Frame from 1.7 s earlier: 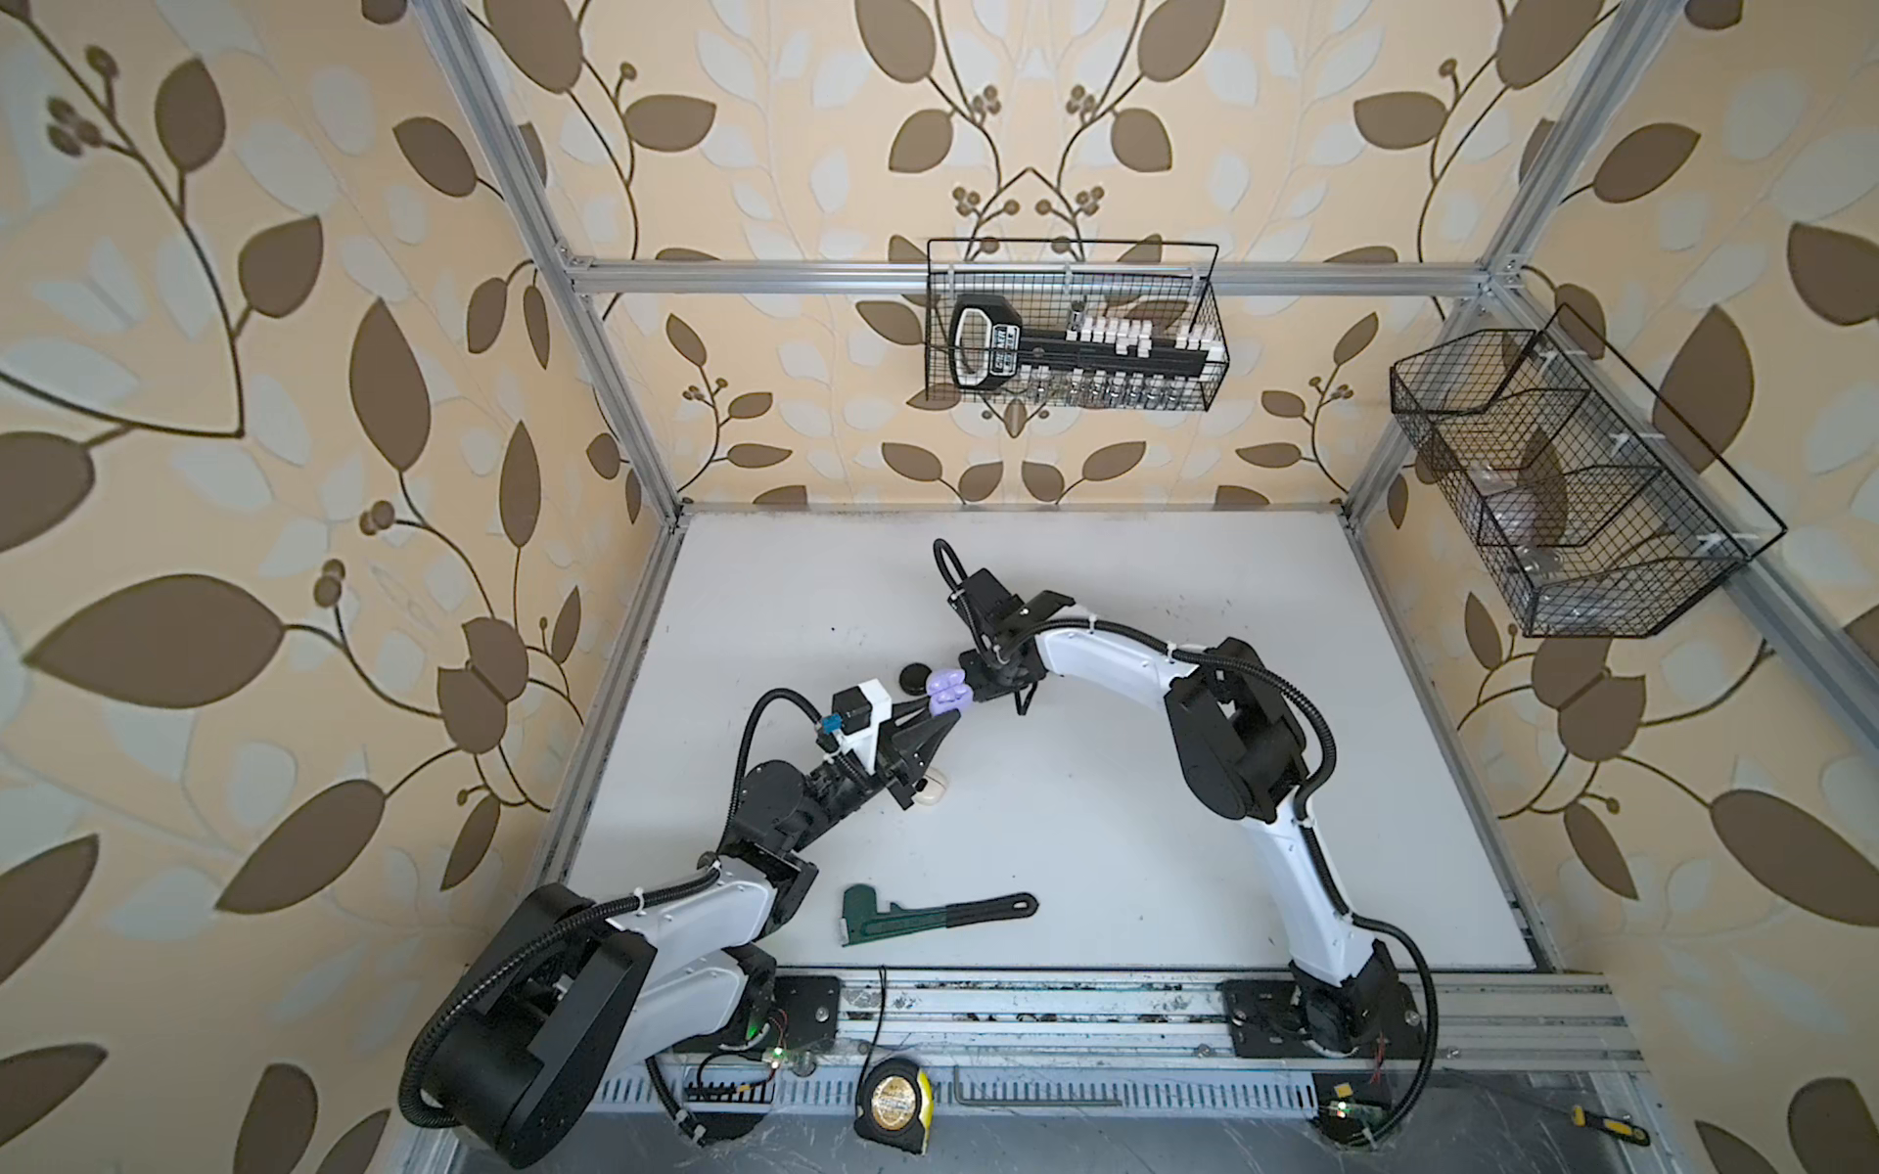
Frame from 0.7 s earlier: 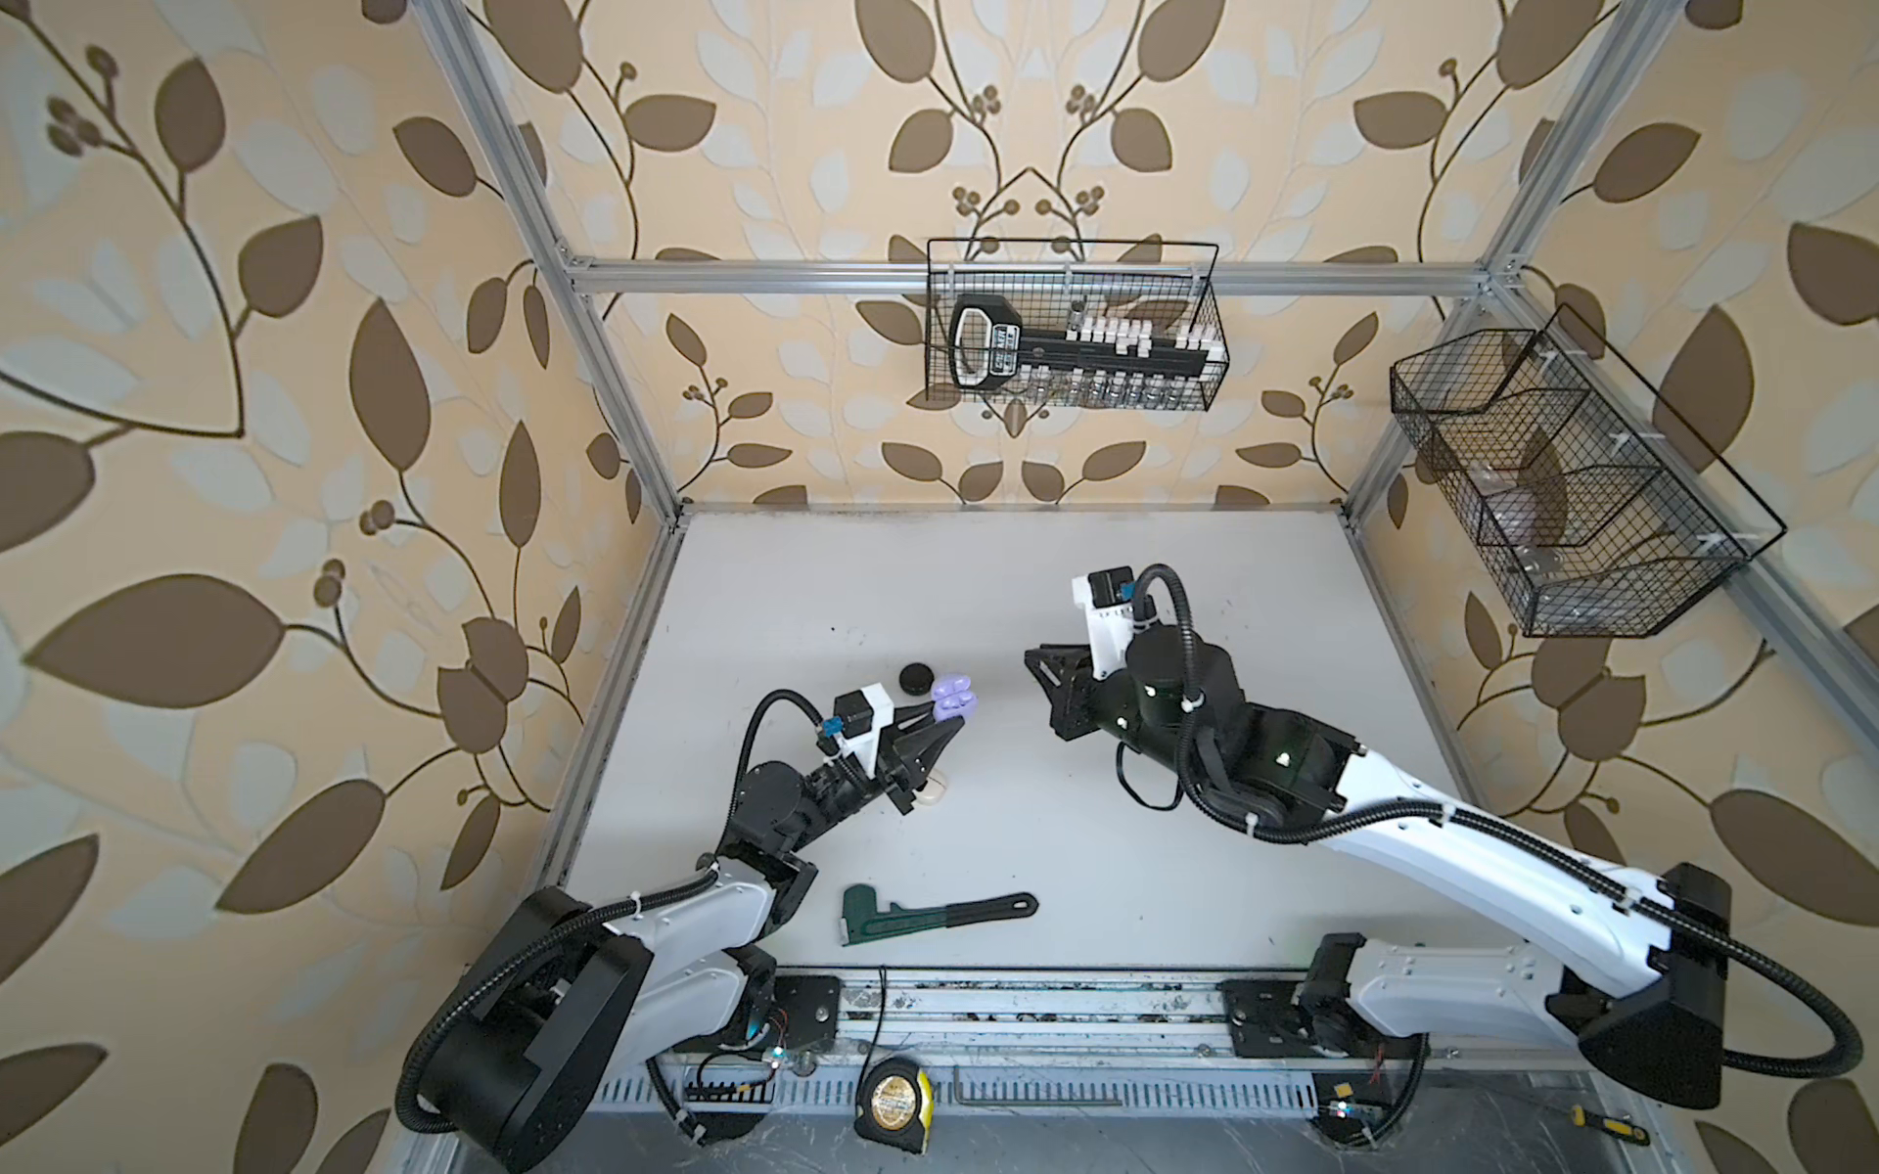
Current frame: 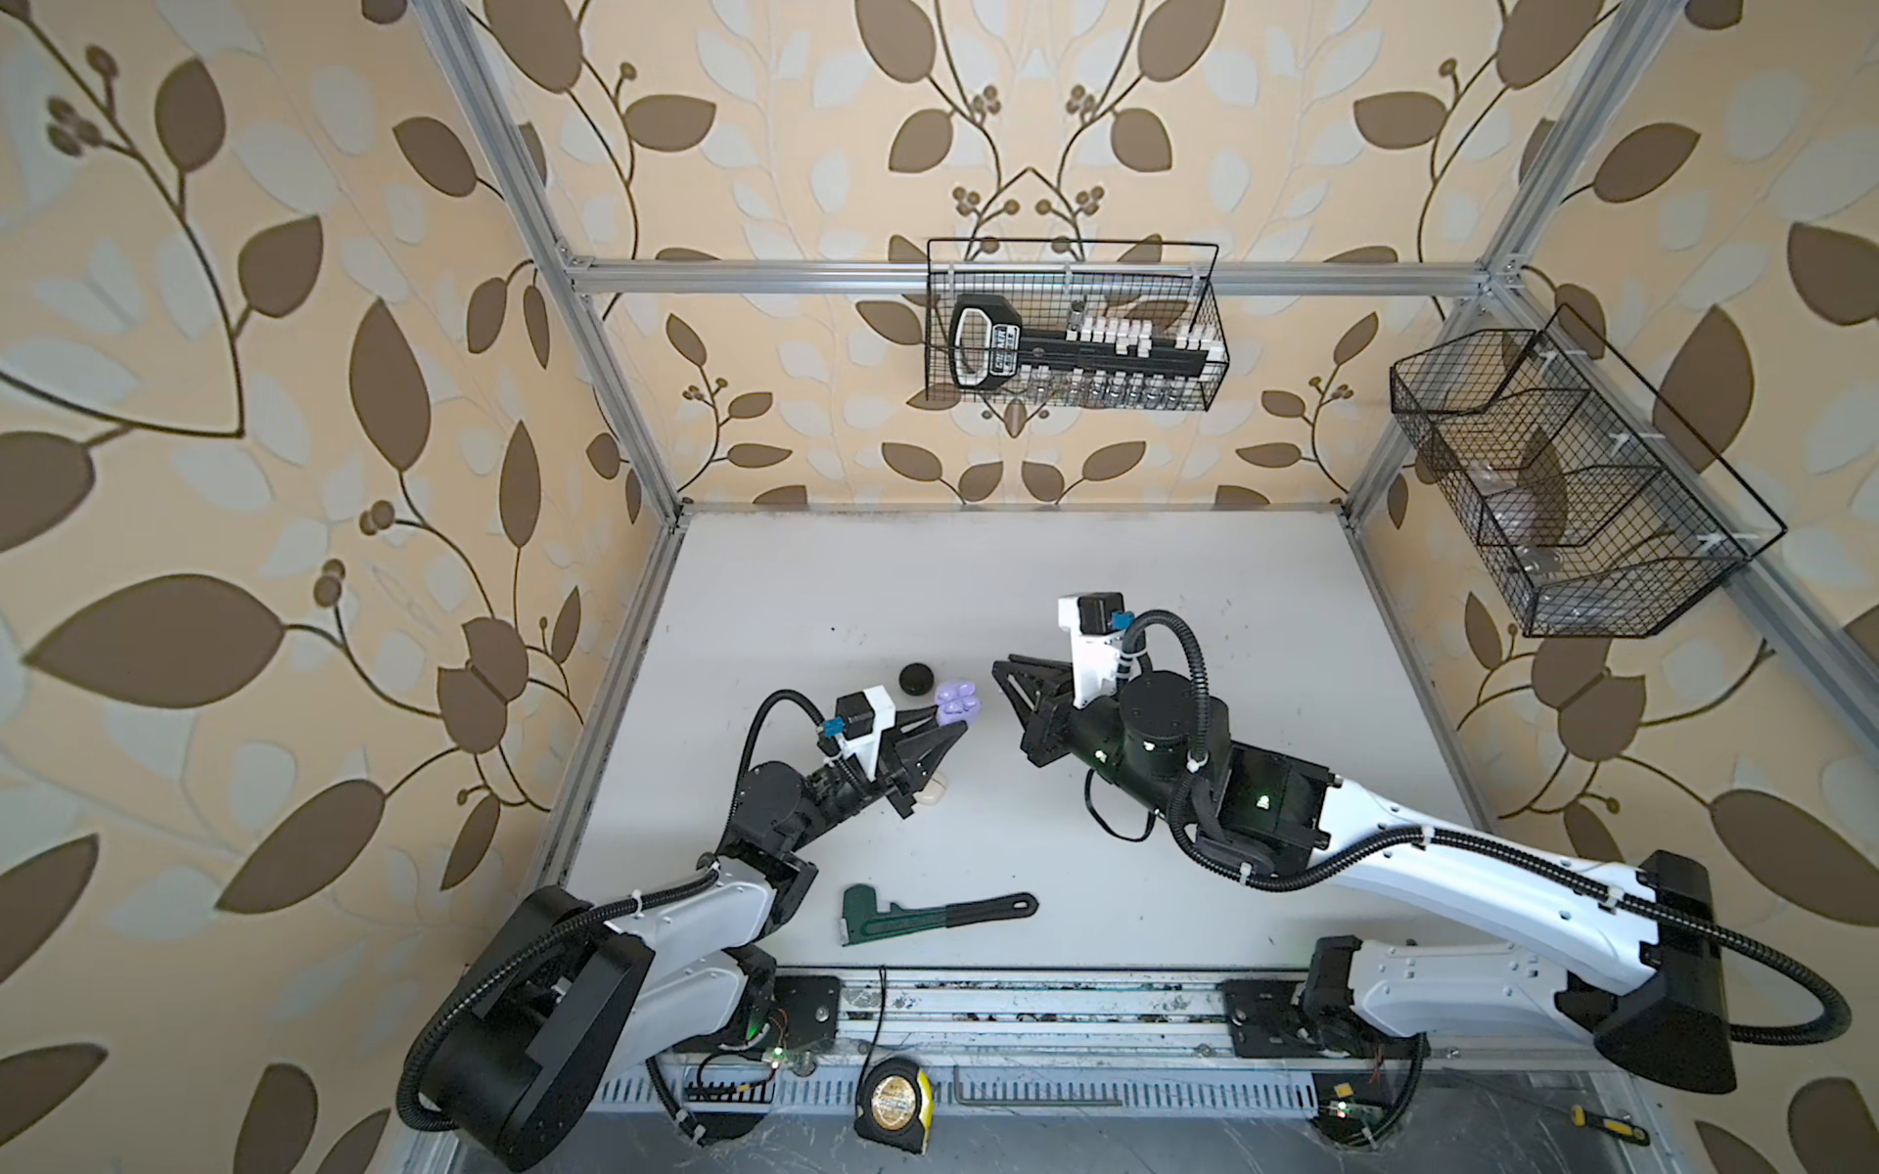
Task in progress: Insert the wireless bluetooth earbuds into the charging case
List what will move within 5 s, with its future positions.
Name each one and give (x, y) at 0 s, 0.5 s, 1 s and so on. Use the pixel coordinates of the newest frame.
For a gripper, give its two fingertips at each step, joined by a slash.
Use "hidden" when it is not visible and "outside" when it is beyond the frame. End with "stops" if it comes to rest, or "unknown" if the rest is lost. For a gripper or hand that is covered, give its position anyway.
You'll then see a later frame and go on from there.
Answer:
purple charging case: (957, 701) (957, 703) (957, 704) (957, 704) (957, 704) (957, 704) (957, 701) (939, 690) (923, 690) (893, 679) (893, 681)
purple earbud: (995, 666) (982, 676) (968, 687) (960, 695) (960, 700) (960, 704) (960, 707) (943, 696) (929, 695) (898, 682) (898, 684)
robot's left gripper: (954, 709)/(962, 722) (955, 711)/(963, 724) (955, 711)/(964, 724) (955, 711)/(963, 724) (955, 711)/(964, 725) (955, 711)/(964, 725) (953, 709)/(962, 722) (936, 697)/(946, 709) (925, 700)/(936, 709) (889, 687)/(902, 694) (890, 689)/(903, 696)
robot's right gripper: (998, 666)/(1005, 664) (969, 682)/(976, 680) (962, 692)/(969, 690) (962, 691)/(969, 689) (964, 698)/(971, 696) (960, 700)/(981, 694) (1029, 648)/(1054, 644) (1077, 652)/(1101, 654) (984, 695)/(1010, 692) (934, 699)/(964, 690) (952, 703)/(980, 692)

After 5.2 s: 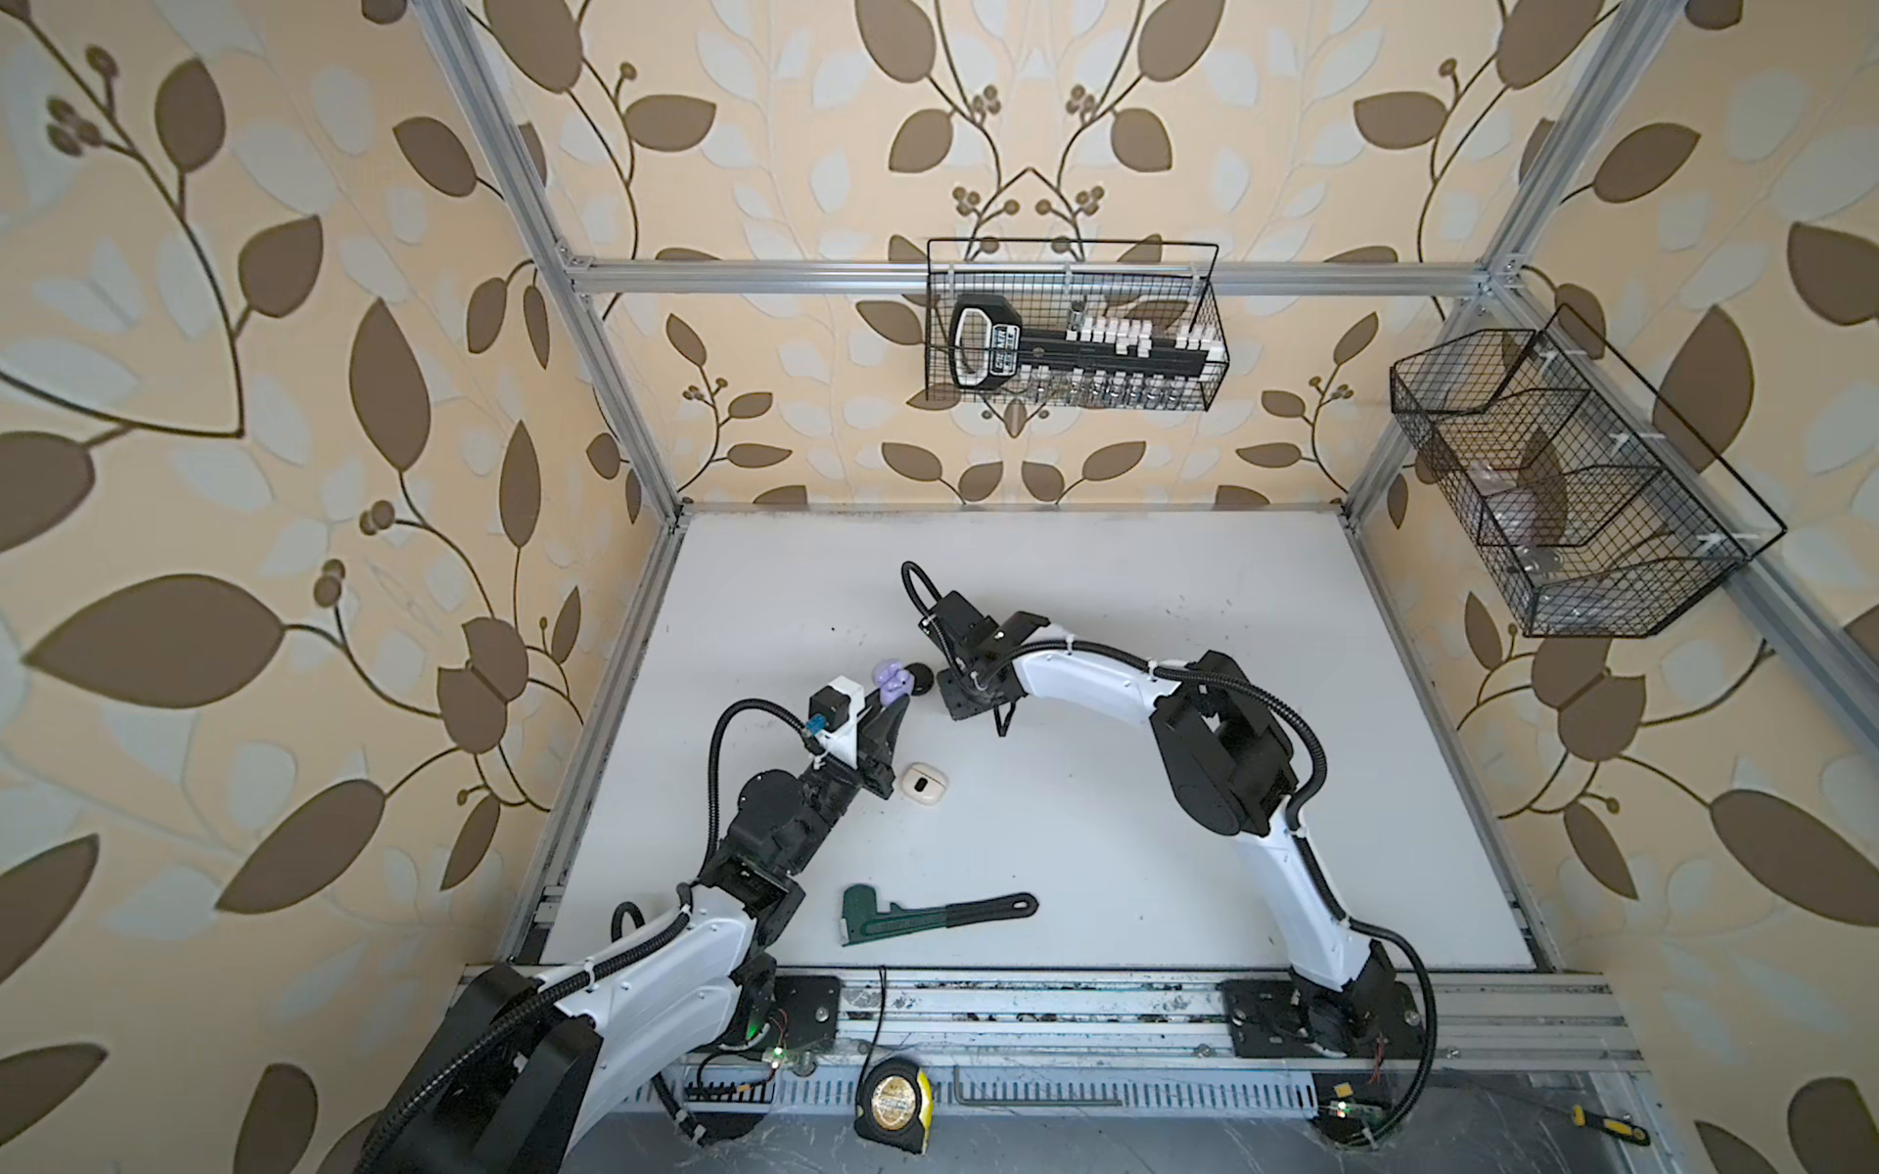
purple charging case: (893, 681) (893, 681) (896, 681) (897, 681) (898, 681) (898, 681) (900, 681) (911, 685) (934, 693) (953, 692) (974, 690)
purple earbud: (898, 684) (898, 684) (901, 684) (903, 684) (904, 684) (904, 684) (905, 684) (917, 689) (939, 699) (955, 698) (974, 696)
robot's left gripper: (890, 689)/(904, 696) (891, 690)/(904, 696) (893, 691)/(906, 698) (894, 692)/(908, 699) (895, 692)/(908, 699) (897, 693)/(910, 701) (897, 693)/(910, 701) (901, 694)/(914, 702) (933, 705)/(944, 714) (952, 701)/(962, 710) (974, 702)/(983, 709)
robot's right gripper: (961, 698)/(984, 689) (968, 693)/(986, 686) (972, 687)/(990, 681) (966, 683)/(985, 677) (966, 682)/(981, 677) (965, 683)/(982, 677) (966, 682)/(978, 678) (986, 692)/(995, 689) (1021, 691)/(1031, 690) (1042, 670)/(1051, 670) (1054, 652)/(1063, 652)

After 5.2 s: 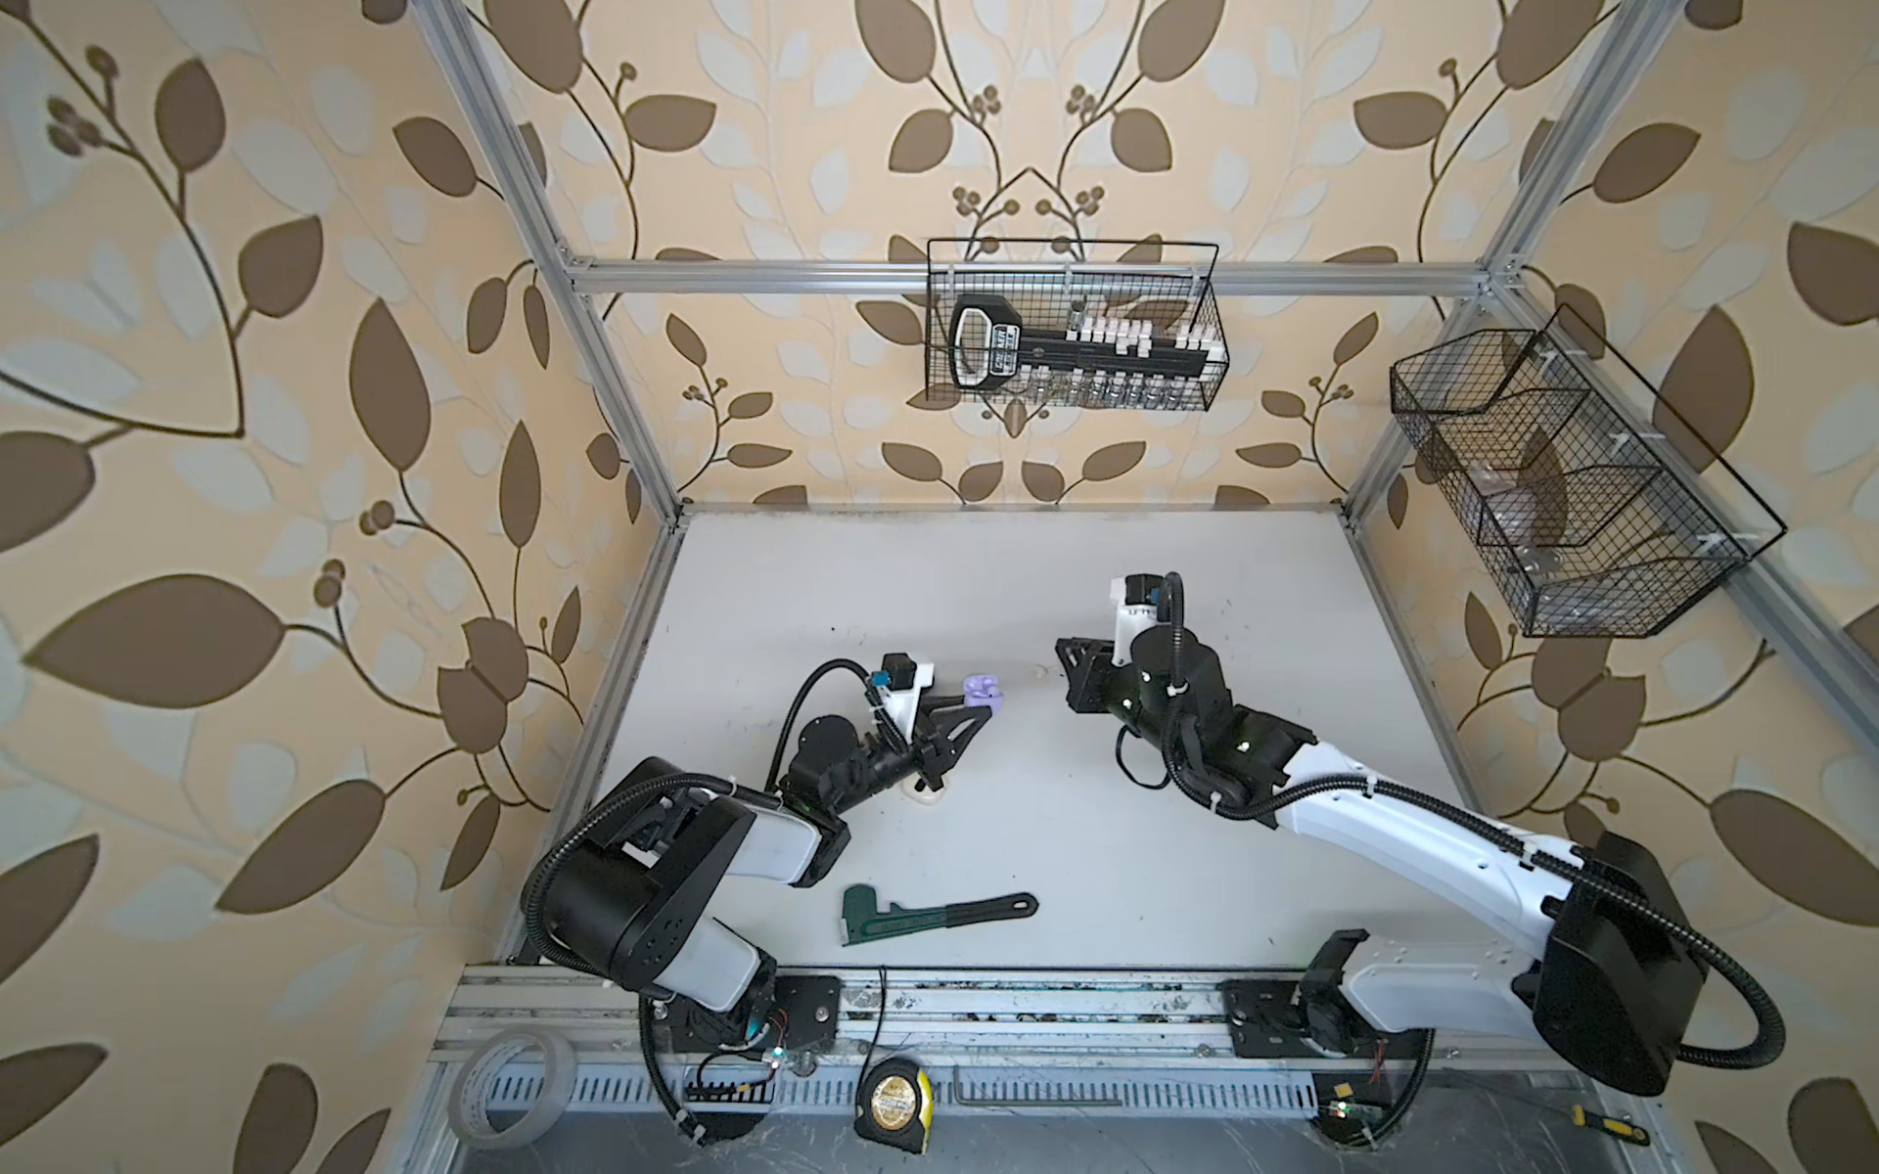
purple charging case: (981, 690) (983, 690) (983, 687) (983, 684) (983, 684) (973, 684) (926, 675) (893, 669) stops
purple earbud: (981, 696) (983, 693) (983, 693) (983, 690) (983, 690) (973, 690) (929, 679) (898, 672) stops
purple earbud: (1057, 646) (1042, 646) (1010, 663) (993, 666) stops
robot's left gripper: (978, 700)/(987, 708) (981, 700)/(988, 709) (983, 698)/(991, 707) (983, 697)/(991, 706) (983, 696)/(990, 706) (974, 695)/(983, 704) (906, 676)/(918, 681) (892, 681)/(905, 686) stops
robot's right gripper: (1060, 644)/(1069, 645) (1048, 646)/(1055, 647) (1014, 663)/(1020, 664) (999, 662)/(1005, 663) (992, 660)/(997, 661) (1037, 627)/(1055, 632) (1030, 594)/(1062, 600) (955, 629)/(986, 626) (963, 649)/(988, 646) (975, 662)/(992, 659) (982, 696)/(995, 693)

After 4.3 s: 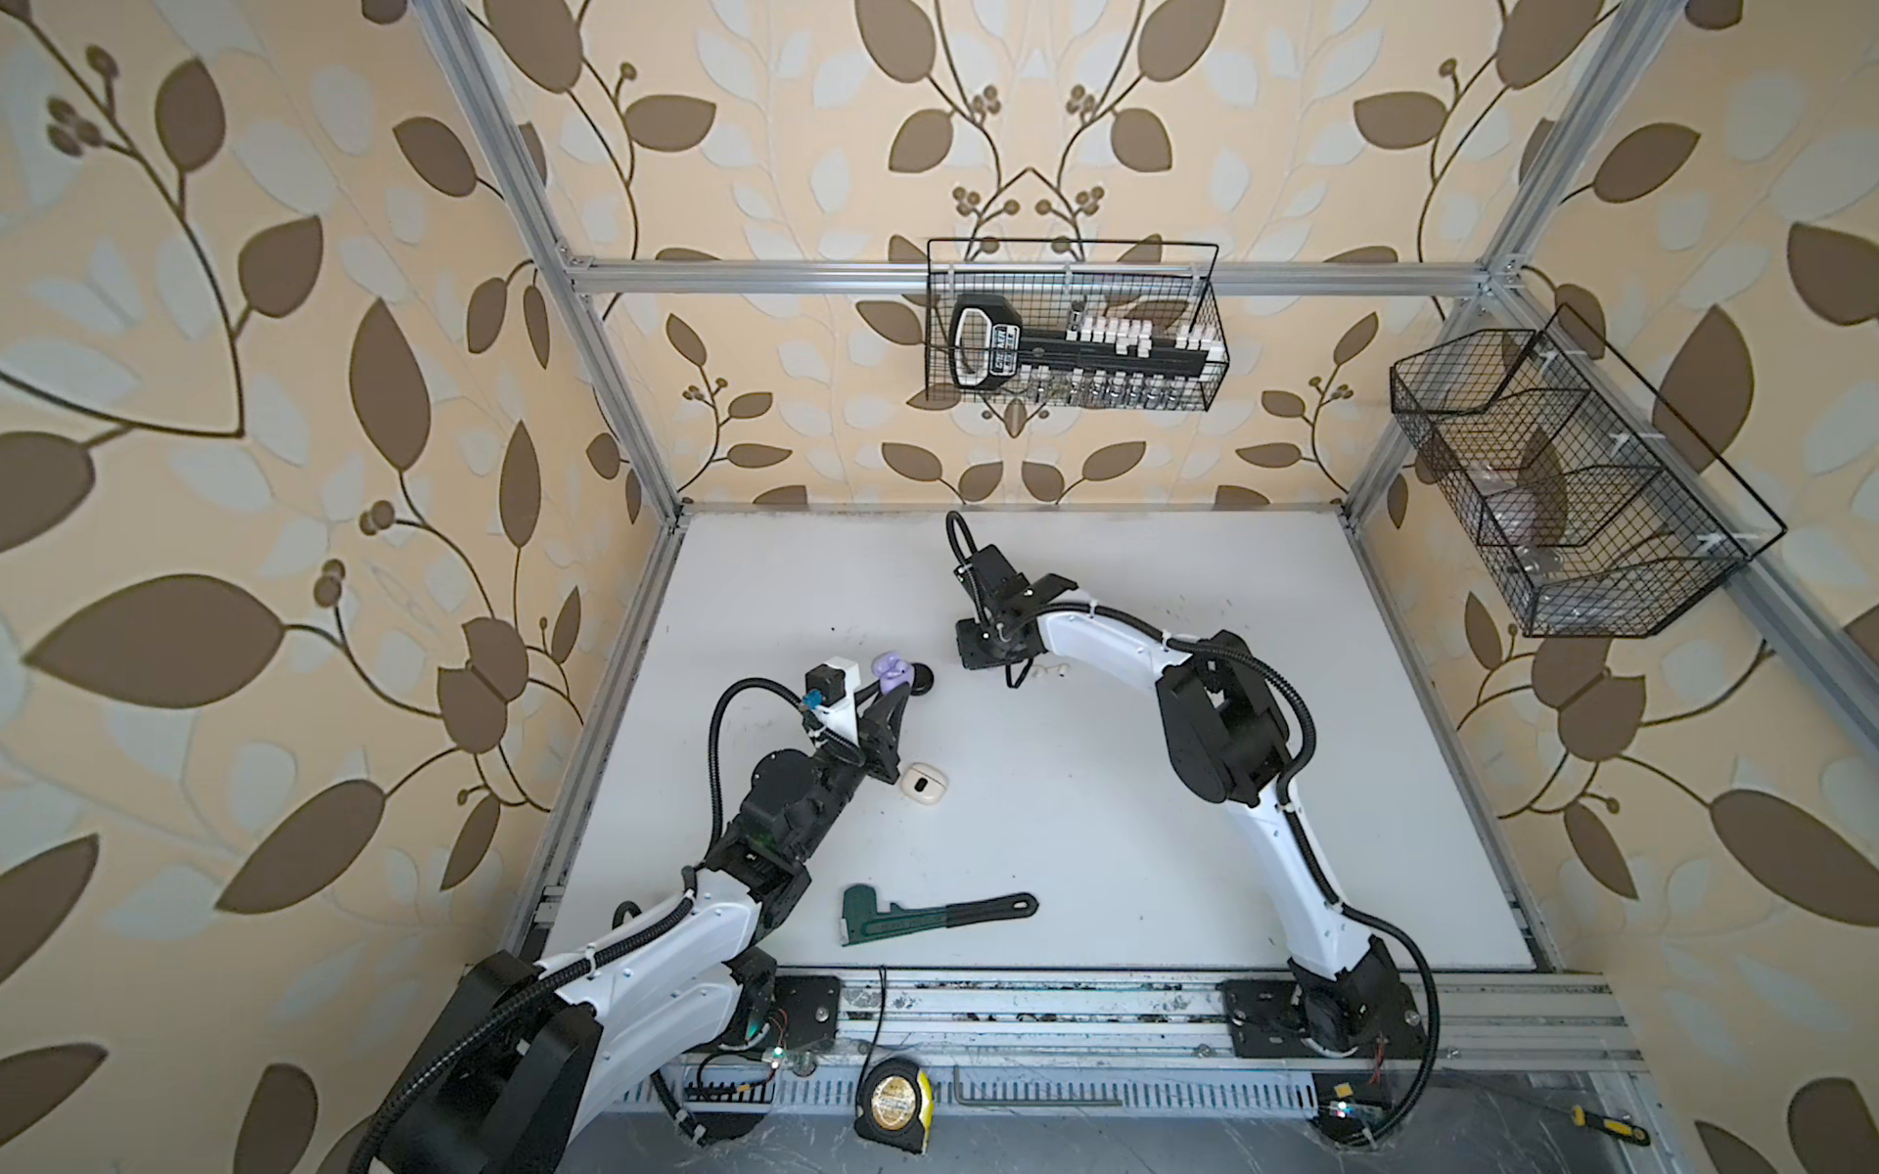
robot's right gripper: (969, 653)/(988, 650) (984, 691)/(996, 688) (983, 668)/(1002, 663) (965, 632)/(991, 626) (973, 667)/(995, 662) (974, 675)/(995, 669) (982, 673)/(1001, 668) (978, 672)/(996, 666) (980, 671)/(992, 667) (982, 670)/(991, 667) (997, 626)/(1004, 624)

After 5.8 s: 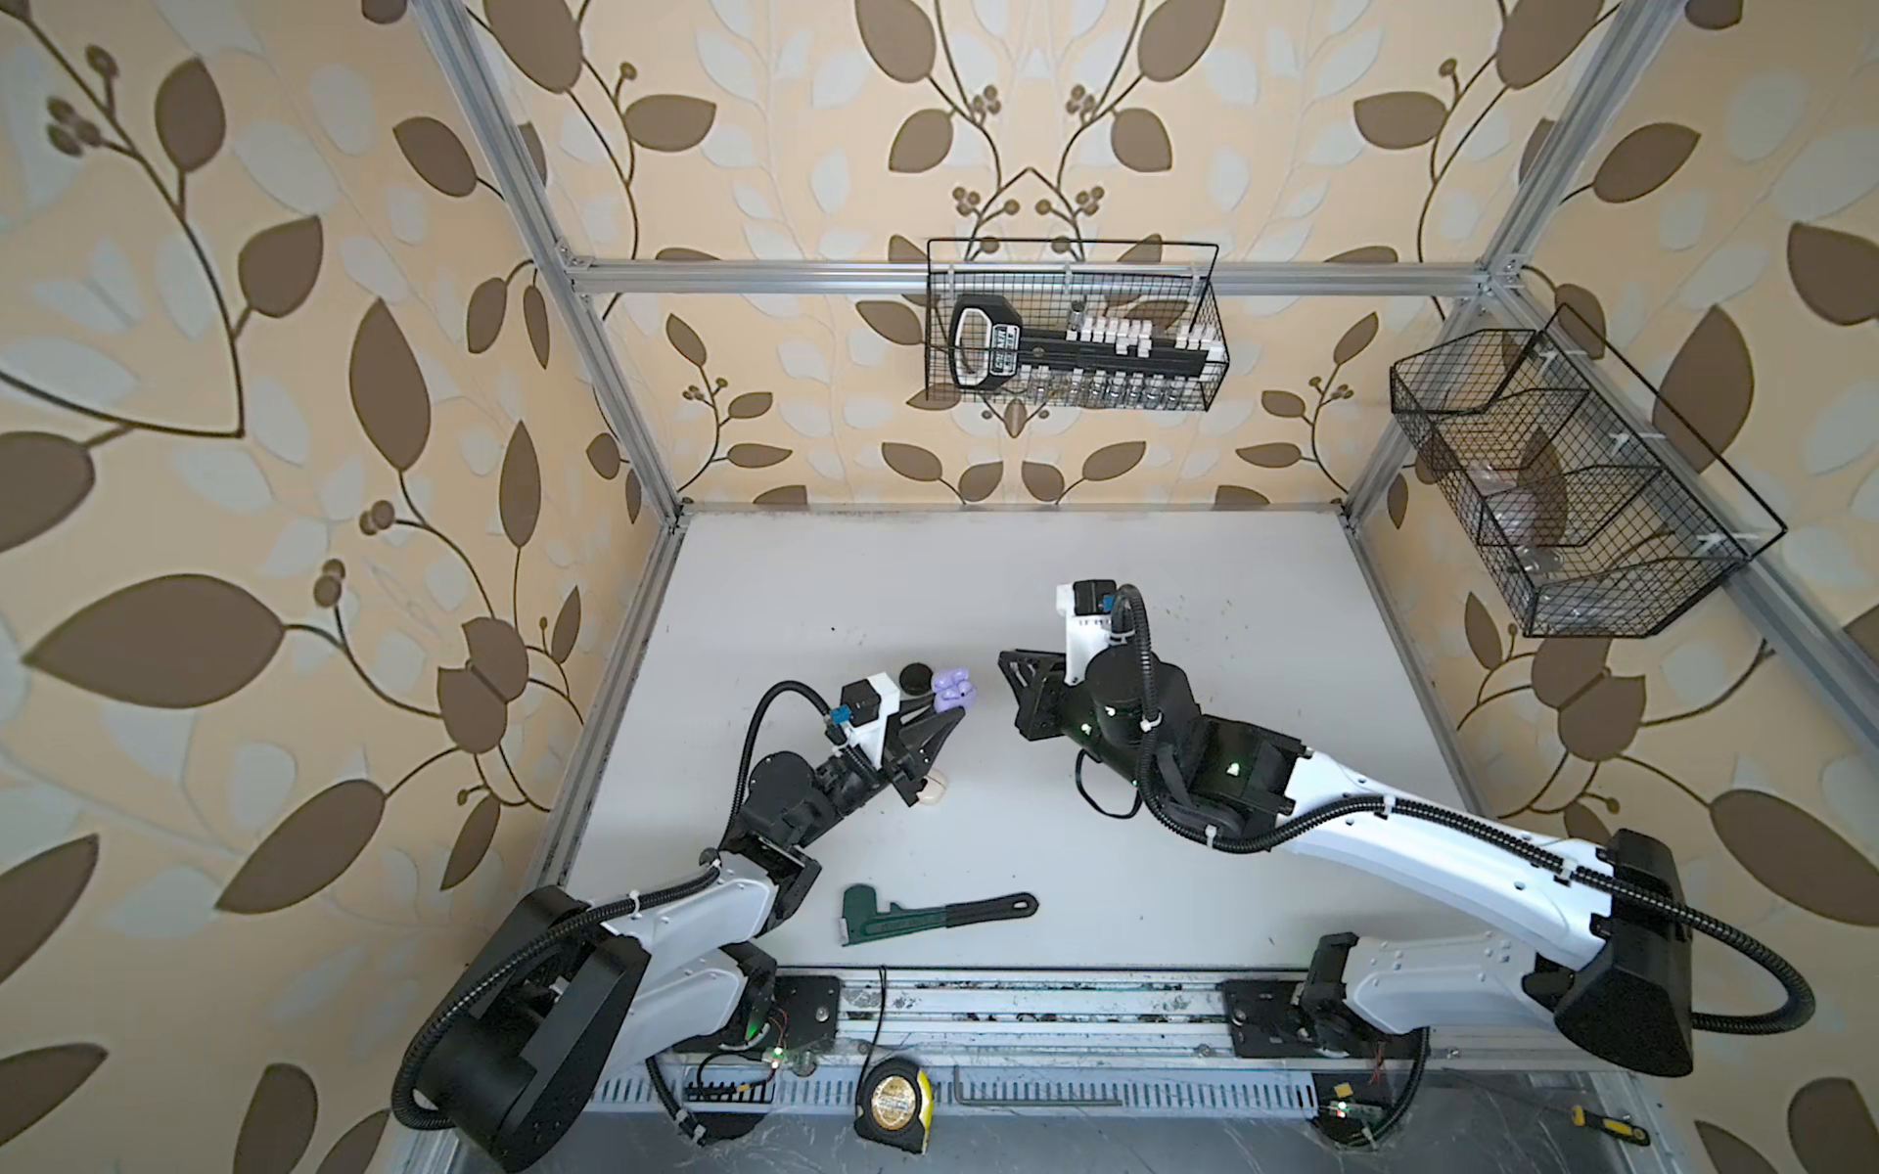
purple charging case: (951, 690) (954, 691) (954, 693) (955, 694) (957, 699) (957, 700) (957, 701) (957, 705) (957, 706) (974, 714) (1001, 731)
purple earbud: (954, 696) (957, 696) hidden hidden hidden hidden hidden hidden (960, 710) (974, 720) (998, 737)
purple earbud: (998, 657) (964, 669) (949, 679) (946, 683) (948, 690) (948, 694) (948, 698) (948, 702) (950, 703) (969, 709) (998, 722)
robot's left gripper: (950, 697)/(960, 708) (954, 699)/(963, 711) (954, 699)/(963, 711) (954, 700)/(963, 712) (954, 701)/(963, 713) (955, 703)/(964, 715) (955, 705)/(964, 717) (955, 711)/(965, 723) (957, 711)/(966, 724) (970, 722)/(978, 736) (998, 735)/(1004, 750)
robot's right gripper: (1005, 657)/(1012, 657) (964, 673)/(971, 672) (956, 671)/(963, 671) (945, 673)/(952, 673) (949, 684)/(955, 683) (945, 687)/(952, 686) (952, 691)/(960, 690) (944, 699)/(958, 696) (950, 697)/(976, 692) (985, 657)/(1009, 649) (1001, 706)/(1019, 693)

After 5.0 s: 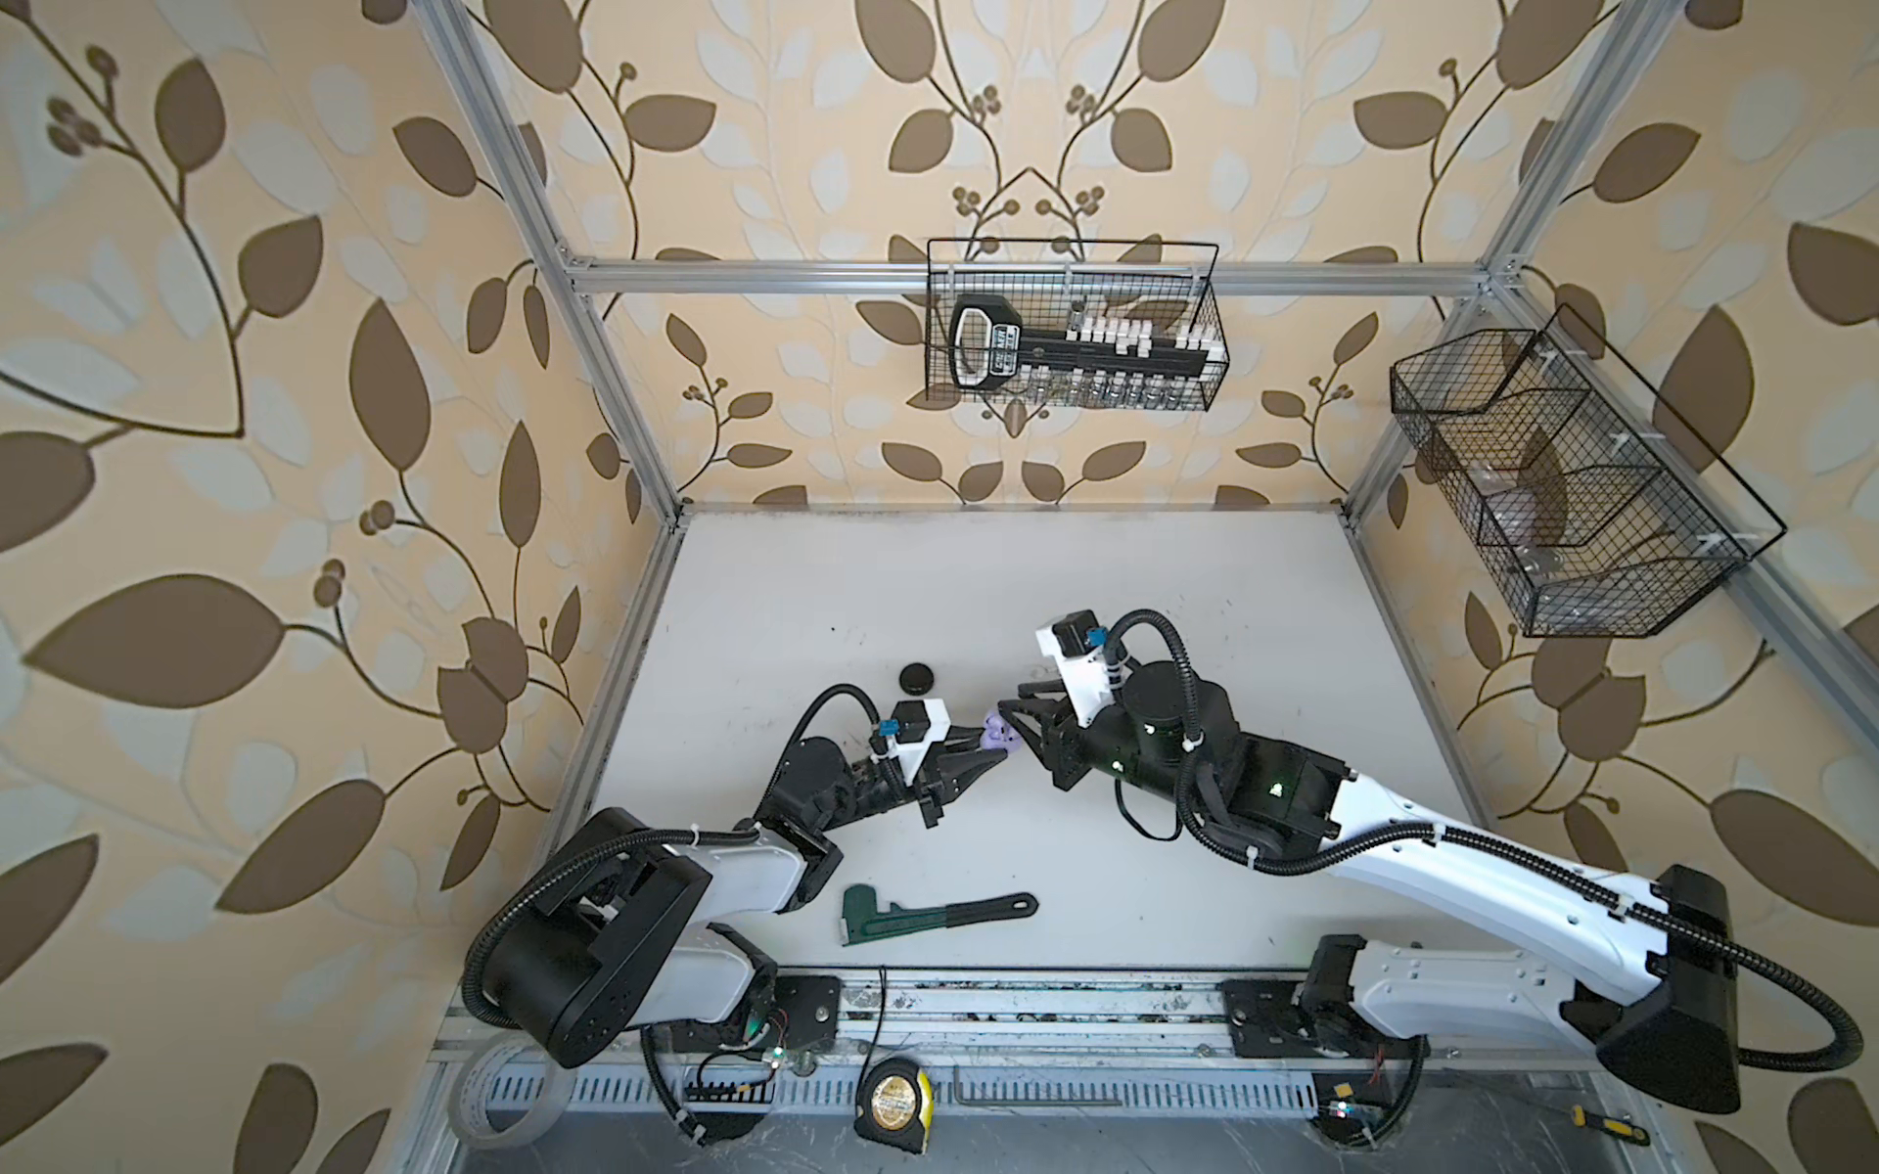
purple charging case: (1001, 731) (999, 728) (991, 723) (986, 720) (988, 722) (989, 722) (992, 724) (1003, 733) (1009, 743) (1001, 733) (978, 696)
robot's left gripper: (998, 735)/(1004, 750) (997, 734)/(1003, 748) (986, 724)/(993, 739) (985, 725)/(992, 740) (987, 729)/(994, 744) (987, 731)/(994, 745) (989, 732)/(995, 747) (1000, 741)/(1005, 757) (1005, 748)/(1009, 765) (1006, 745)/(1010, 761) (954, 683)/(964, 691)
robot's right gripper: (1001, 706)/(1019, 693) (982, 718)/(995, 709) (972, 728)/(982, 720) (974, 739)/(989, 725) (1000, 709)/(1016, 699) (985, 728)/(999, 718) (979, 736)/(995, 724) (1051, 668)/(1071, 661) (1008, 705)/(1026, 696) (1009, 712)/(1024, 702) (1073, 679)/(1097, 670)

